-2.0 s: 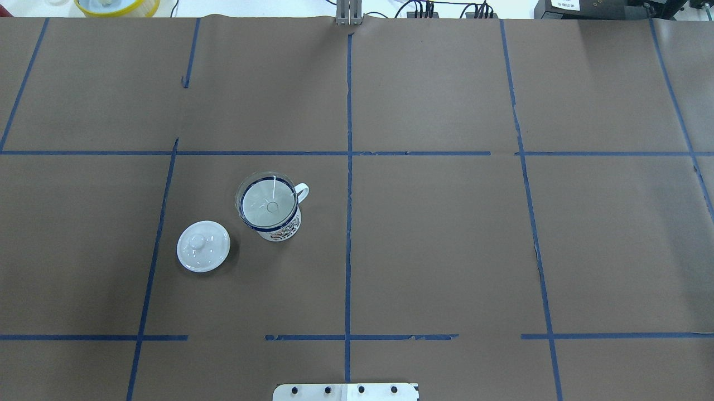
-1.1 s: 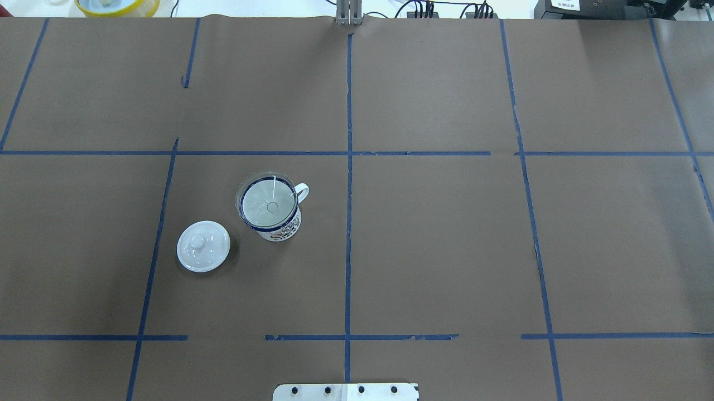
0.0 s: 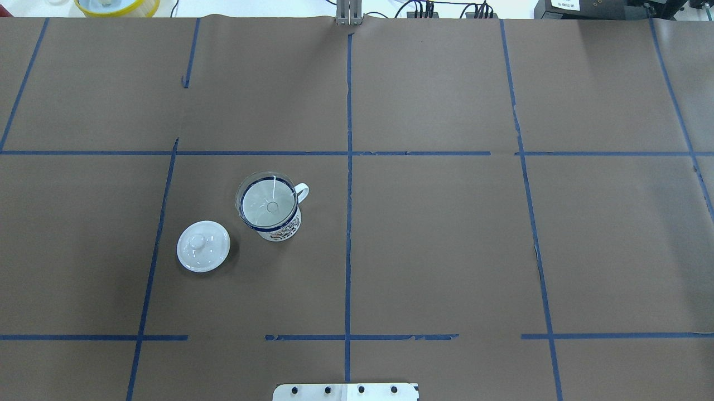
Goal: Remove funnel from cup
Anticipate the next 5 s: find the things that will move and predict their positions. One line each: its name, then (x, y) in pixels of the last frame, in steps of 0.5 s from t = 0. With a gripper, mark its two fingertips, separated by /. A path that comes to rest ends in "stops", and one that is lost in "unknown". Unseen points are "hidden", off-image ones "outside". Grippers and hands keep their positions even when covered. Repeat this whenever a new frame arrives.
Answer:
clear glass funnel: (268, 200) (268, 200) (268, 200) (268, 200) (268, 200) (268, 200) (268, 200) (263, 200) (251, 162) (235, 100) (219, 37)
robot's left gripper: outside outside (61, 50)/(105, 44) (206, 108)/(254, 96) (266, 161)/(311, 152) (272, 188)/(317, 181) (278, 197)/(311, 191) (286, 198)/(288, 198) (274, 170)/(275, 170) (240, 56)/(241, 54) outside

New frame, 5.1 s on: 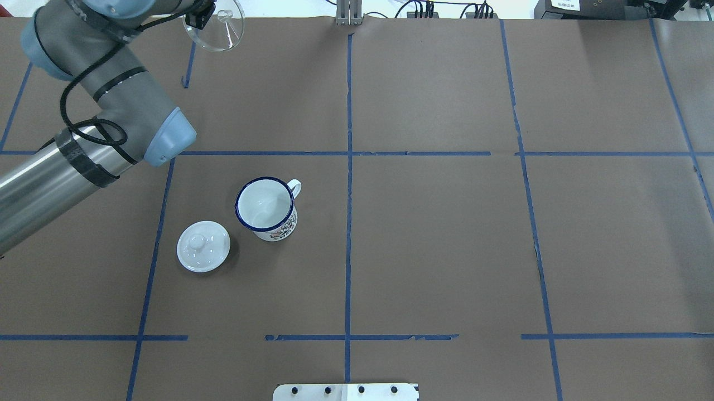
clear glass funnel: (215, 23) (217, 43) (218, 62) (219, 75) (220, 80) (216, 86) (210, 92) (206, 95) (203, 93) stops
robot's left gripper: outside (213, 31)/(213, 30) (218, 46)/(218, 44) (220, 50)/(220, 47) (219, 58)/(224, 31) (208, 64)/(227, 29) (200, 73)/(227, 43) (156, 113)/(200, 101) (162, 161)/(208, 154) (177, 230)/(222, 226) (177, 241)/(222, 237)

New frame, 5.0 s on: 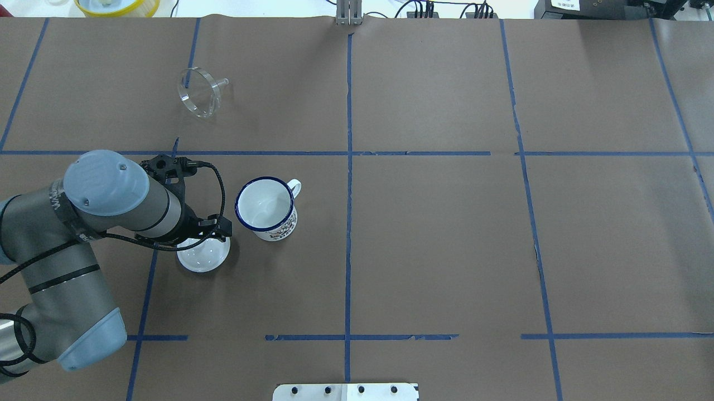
white lid with knob: (203, 246) (203, 246) (203, 246) (203, 246) (203, 246) (203, 246) (204, 246) (199, 235) (199, 212) (222, 191) (245, 171)
robot's left gripper: (178, 241)/(222, 237) (175, 240)/(219, 236) (177, 240)/(218, 236) (177, 240)/(218, 237) (177, 241)/(218, 237) (178, 241)/(217, 237) (191, 240)/(209, 239) (192, 237)/(209, 235) (165, 200)/(184, 198) (192, 171)/(212, 168) (232, 163)/(250, 159)

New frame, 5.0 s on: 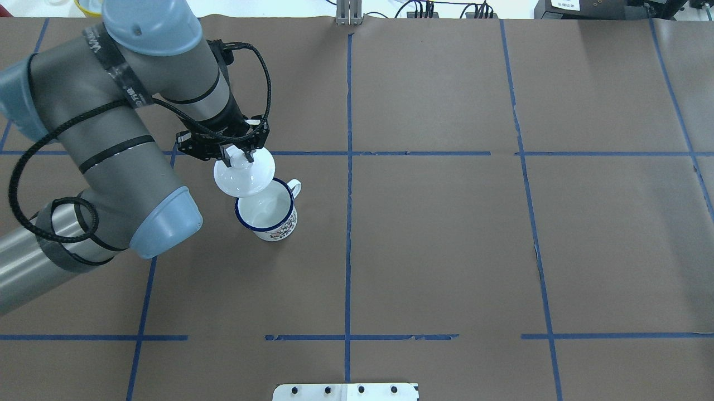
white lid with knob: (244, 170) (256, 186) (262, 197) (262, 200) stops
robot's left gripper: (230, 163)/(249, 159) (245, 176)/(263, 172) (250, 190)/(268, 187) (249, 192)/(267, 189) (247, 193)/(265, 189) (248, 193)/(266, 190) (250, 195)/(268, 192) (237, 196)/(279, 186) (175, 153)/(225, 150) outside outside

